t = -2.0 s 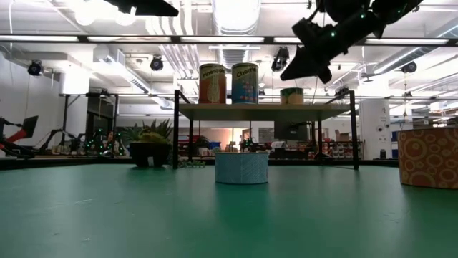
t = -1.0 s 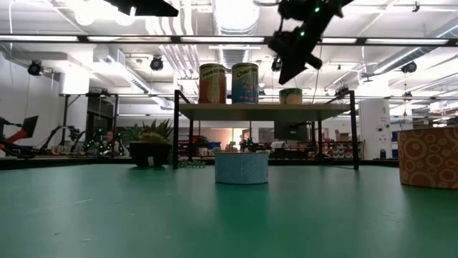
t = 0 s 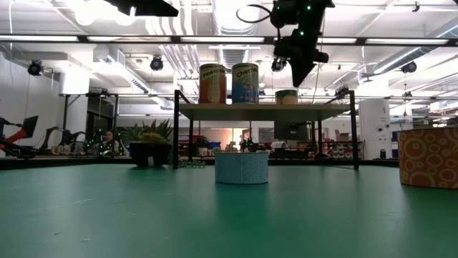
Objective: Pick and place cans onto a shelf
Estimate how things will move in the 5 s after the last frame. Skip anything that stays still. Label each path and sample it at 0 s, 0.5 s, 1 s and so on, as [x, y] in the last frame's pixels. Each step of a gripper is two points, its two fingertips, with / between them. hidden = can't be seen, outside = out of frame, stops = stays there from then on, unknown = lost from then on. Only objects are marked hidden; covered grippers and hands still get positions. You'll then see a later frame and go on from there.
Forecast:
short green and yellow can: [286, 98] [289, 98] [288, 99] [285, 99] [281, 98] [276, 98] stops
orange and white Saucy O's can: [435, 158] [435, 158] [435, 158] [435, 158] [435, 158] [435, 158] [435, 158] [435, 158] [432, 158] [406, 158] [385, 157]
robot's right gripper: [297, 85]/[297, 85] [286, 80]/[286, 80] [288, 85]/[288, 85] [284, 93]/[284, 93] [272, 93]/[272, 93] [274, 84]/[274, 84] [292, 55]/[292, 55] [436, 79]/[436, 79] [415, 118]/[415, 118] [373, 140]/[373, 140] [401, 121]/[401, 121]

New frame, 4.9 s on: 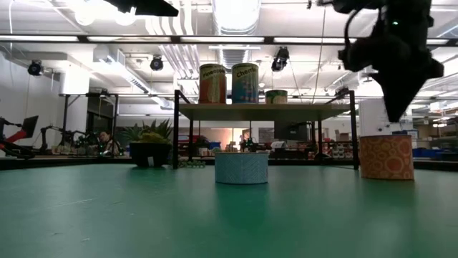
orange and white Saucy O's can: [386, 157] [373, 157] [360, 157] [346, 158] [329, 158] [326, 158] [326, 158] [326, 158] [321, 158] [299, 85] hidden
robot's left gripper: [176, 13]/[176, 13] [176, 13]/[176, 13] [176, 13]/[176, 13] [176, 13]/[176, 13] [176, 13]/[176, 13] [176, 11]/[176, 11] [176, 10]/[176, 10] [176, 10]/[176, 10] [177, 10]/[177, 10] [181, 18]/[181, 18] [195, 41]/[195, 41]
robot's right gripper: [396, 120]/[396, 120] [393, 136]/[393, 136] [384, 136]/[384, 136] [382, 127]/[382, 127] [369, 124]/[369, 124] [378, 133]/[377, 135] [390, 153]/[367, 154] [367, 147]/[335, 153] [340, 151]/[308, 156] [319, 97]/[297, 112] outside/[283, 2]

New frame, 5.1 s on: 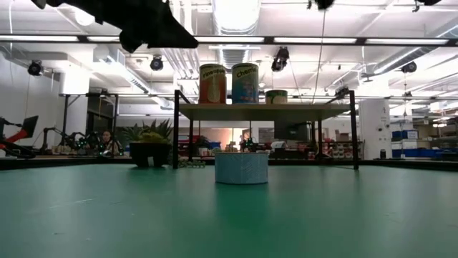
orange and white Saucy O's can: hidden hidden [289, 19] [292, 47] [293, 72] [286, 85] [281, 92] stops
robot's right gripper: outside outside outside [293, 55]/[300, 58] [290, 71]/[297, 77] [282, 81]/[290, 86] [276, 90]/[285, 95] [279, 83]/[289, 89] [285, 67]/[293, 74] [279, 80]/[280, 80] [282, 80]/[282, 80]

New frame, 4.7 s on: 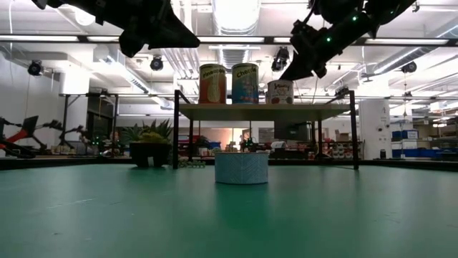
robot's left gripper: [197, 43]/[197, 43] [197, 43]/[197, 43] [197, 43]/[197, 43] [197, 43]/[197, 43] [197, 43]/[197, 43] [197, 43]/[197, 43] [197, 43]/[197, 43] [207, 27]/[207, 27] [177, 76]/[177, 76] [190, 135]/[190, 135] [190, 152]/[190, 152]
robot's right gripper: [280, 80]/[280, 80] [284, 81]/[284, 81] [283, 75]/[283, 75] [276, 80]/[276, 80] [280, 82]/[280, 82] [279, 78]/[279, 78] [298, 64]/[298, 64] [299, 27]/[299, 27] [330, 118]/[330, 118] [308, 157]/[302, 156] [268, 176]/[267, 171]

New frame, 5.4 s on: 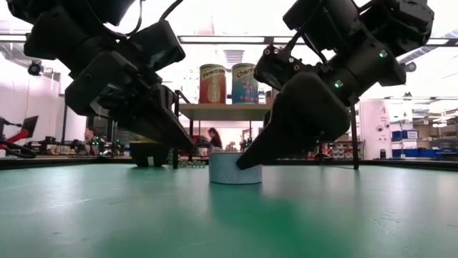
short light blue can: [235, 168] [233, 168] [274, 92] [315, 49] [311, 95] [309, 99] [308, 102] stops
robot's left gripper: [193, 149]/[193, 149] [199, 142]/[199, 142] [204, 98]/[204, 98] [205, 99]/[205, 99] [205, 99]/[205, 99] [206, 101]/[206, 101] [206, 104]/[206, 104] [204, 107]/[204, 107] [203, 110]/[203, 110] [202, 111]/[202, 111] [203, 104]/[203, 104]
robot's right gripper: [246, 164]/[246, 162] [243, 165]/[243, 162] [279, 89]/[274, 96] [311, 43]/[319, 51] [306, 89]/[317, 93] [301, 97]/[315, 101] [308, 68]/[319, 74] [306, 95]/[306, 95] [302, 102]/[302, 102] [307, 100]/[308, 100] [307, 79]/[308, 79]

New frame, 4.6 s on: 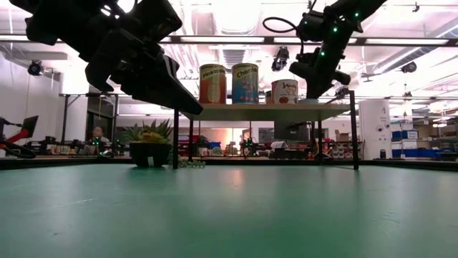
robot's left gripper: [202, 110]/[202, 110] [203, 100]/[203, 100] [203, 97]/[203, 97] [201, 93]/[201, 93] [205, 87]/[205, 87] [204, 87]/[204, 87] [204, 87]/[204, 87] [205, 86]/[205, 86] [225, 36]/[225, 36] outside outside
robot's right gripper: [309, 101]/[309, 101] [306, 69]/[306, 69] [427, 64]/[427, 64] outside outside outside outside outside [392, 42]/[397, 71] outside outside

